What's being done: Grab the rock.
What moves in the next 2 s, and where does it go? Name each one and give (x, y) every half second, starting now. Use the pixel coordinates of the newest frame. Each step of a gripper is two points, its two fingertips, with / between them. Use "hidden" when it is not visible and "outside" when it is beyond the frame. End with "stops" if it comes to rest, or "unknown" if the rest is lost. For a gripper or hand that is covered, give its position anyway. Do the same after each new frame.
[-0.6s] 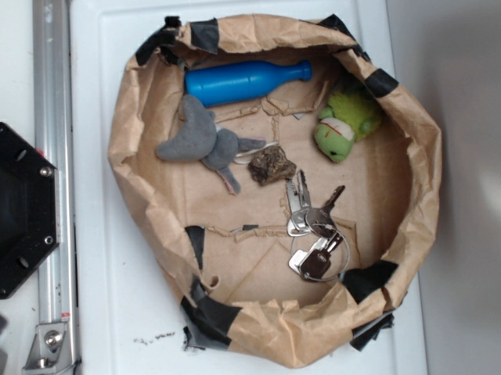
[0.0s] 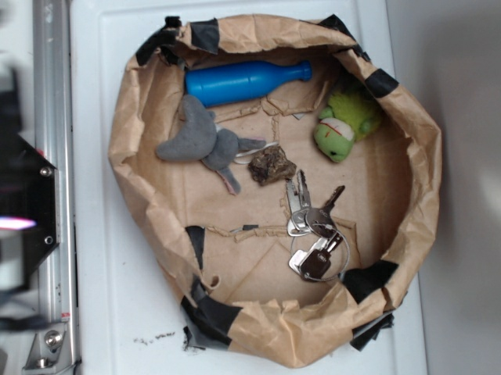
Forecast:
gray plush animal: (204, 141) (204, 141) (204, 141) (217, 137) (240, 131)
robot's right gripper: (30, 132)/(26, 259) (260, 119)/(235, 206) (282, 139)/(263, 206) (297, 156)/(284, 210) (296, 151)/(282, 215)

